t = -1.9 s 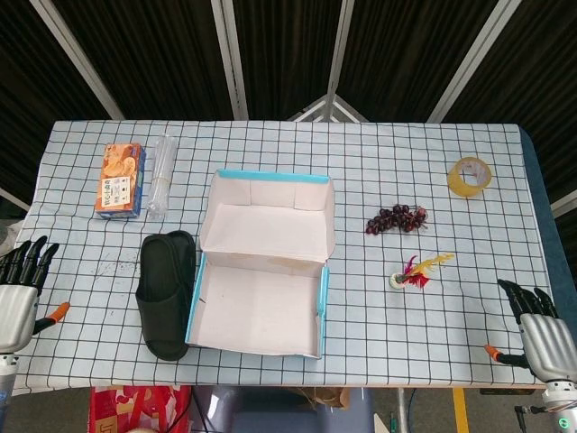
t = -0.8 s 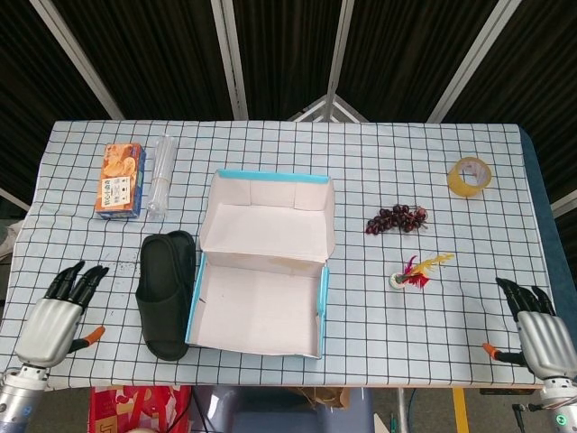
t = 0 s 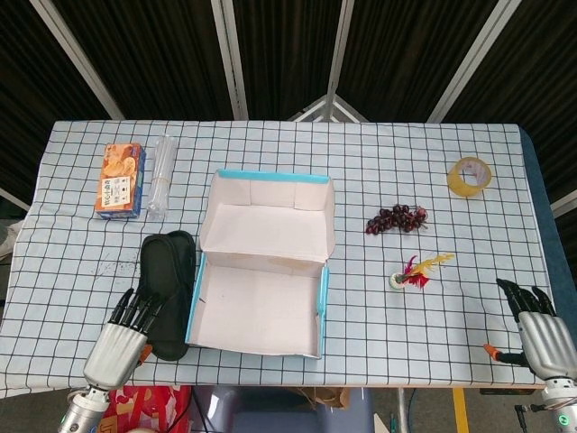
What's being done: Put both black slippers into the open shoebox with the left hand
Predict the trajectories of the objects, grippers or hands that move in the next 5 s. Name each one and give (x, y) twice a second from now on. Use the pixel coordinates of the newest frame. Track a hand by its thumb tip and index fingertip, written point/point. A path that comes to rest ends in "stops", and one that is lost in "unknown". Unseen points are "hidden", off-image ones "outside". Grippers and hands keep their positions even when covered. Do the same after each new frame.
black slipper: (162, 297) (162, 297) (162, 297) (162, 297) (162, 297) (162, 297) (162, 297) (159, 296) (147, 288) (123, 258) (172, 245)
left hand: (151, 346)/(165, 299) (153, 345)/(170, 299) (149, 342)/(163, 299) (150, 340)/(165, 299) (154, 345)/(165, 301) (159, 348)/(162, 304) (160, 346)/(161, 304) (150, 341)/(157, 301) (137, 334)/(144, 298) (114, 313)/(121, 280) (134, 283)/(168, 266)

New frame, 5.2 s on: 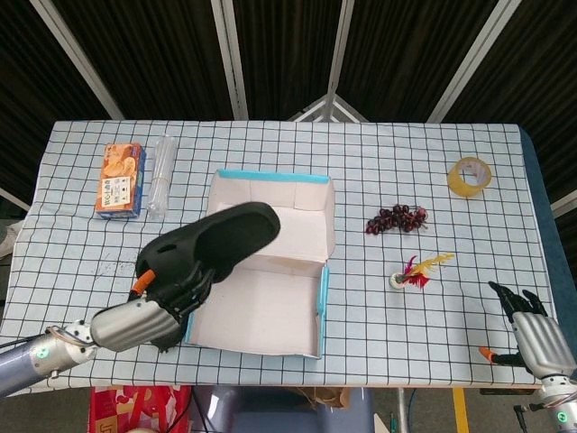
black slipper: (206, 248) (252, 268) (261, 271) (266, 274) (265, 275) (260, 275) (254, 282) (250, 293) stops
open blue and white shoebox: (263, 263) (263, 263) (263, 263) (263, 263) (263, 263) (259, 262) (254, 261) stops
left hand: (152, 272)/(201, 264) (201, 272)/(253, 289) (215, 272)/(264, 291) (222, 274)/(268, 292) (220, 276)/(265, 293) (215, 278)/(264, 291) (216, 280)/(265, 286) (223, 282)/(266, 280) (228, 283)/(270, 275) (233, 303)/(275, 284) (246, 319)/(284, 303)

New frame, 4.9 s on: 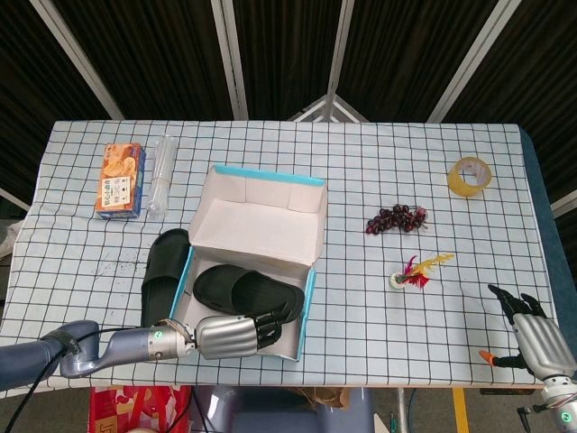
left hand: (247, 319)/(286, 303) (243, 316)/(276, 300) (236, 307)/(270, 290) (231, 305)/(262, 288) (235, 300)/(266, 283) (234, 299)/(270, 280) (237, 290)/(269, 256) (257, 289)/(285, 255) (257, 286)/(284, 253) (261, 288)/(287, 258) (259, 291)/(285, 263)

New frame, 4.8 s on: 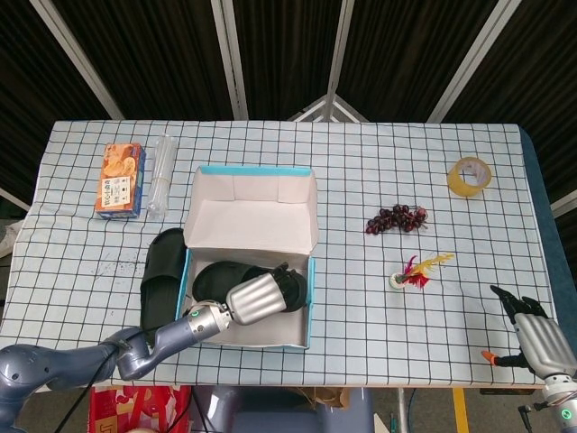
black slipper: (163, 287) (163, 287) (163, 287) (163, 287) (163, 287) (163, 287) (163, 287) (163, 287) (160, 289) (147, 290) (124, 272)
left hand: (261, 291)/(287, 263) (257, 290)/(282, 262) (254, 288)/(282, 261) (246, 289)/(288, 259) (189, 271)/(209, 231) (152, 263)/(161, 214) (151, 278)/(163, 226) (155, 279)/(171, 233) (155, 279)/(172, 237) (146, 276)/(161, 236) (132, 260)/(143, 218)

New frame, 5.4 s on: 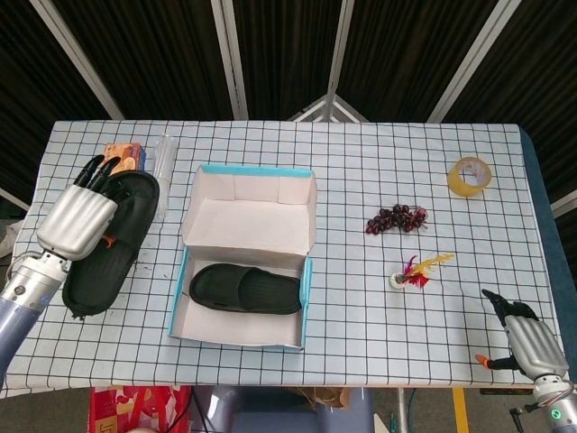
black slipper: (111, 243) (180, 273) (214, 293) (228, 306) (227, 302) (231, 309) (234, 311) (234, 310) (230, 308) (218, 303) (236, 307)
left hand: (115, 238)/(129, 192) (177, 272)/(208, 251) (227, 296)/(272, 274) (234, 308)/(289, 316) (234, 307)/(285, 311) (239, 310)/(290, 314) (241, 313)/(291, 318) (242, 311)/(290, 305) (238, 305)/(281, 281) (221, 295)/(259, 262) (238, 303)/(277, 275)
right hand: (476, 355)/(482, 290) (480, 356)/(488, 290) (482, 356)/(491, 291) stops

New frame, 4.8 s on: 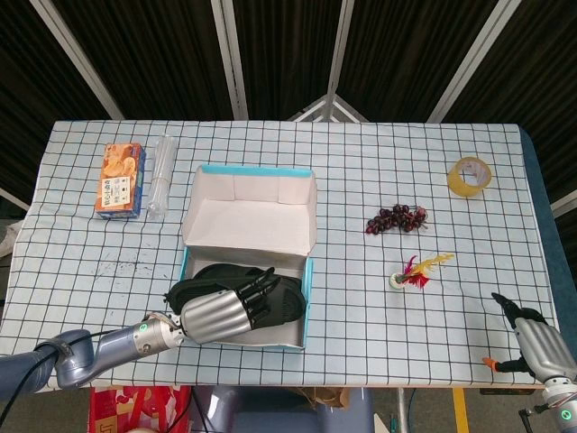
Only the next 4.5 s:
black slipper: (235, 303) (237, 312) (240, 314) (239, 314) (240, 313) (243, 312) (248, 312) stops
left hand: (235, 300)/(273, 269) (242, 309)/(282, 284) (241, 306)/(284, 283) (213, 300)/(254, 268) (211, 304)/(238, 280) (215, 300)/(237, 279) (220, 301)/(240, 281) (217, 300)/(239, 279) (194, 299)/(219, 273) (168, 299)/(195, 272)

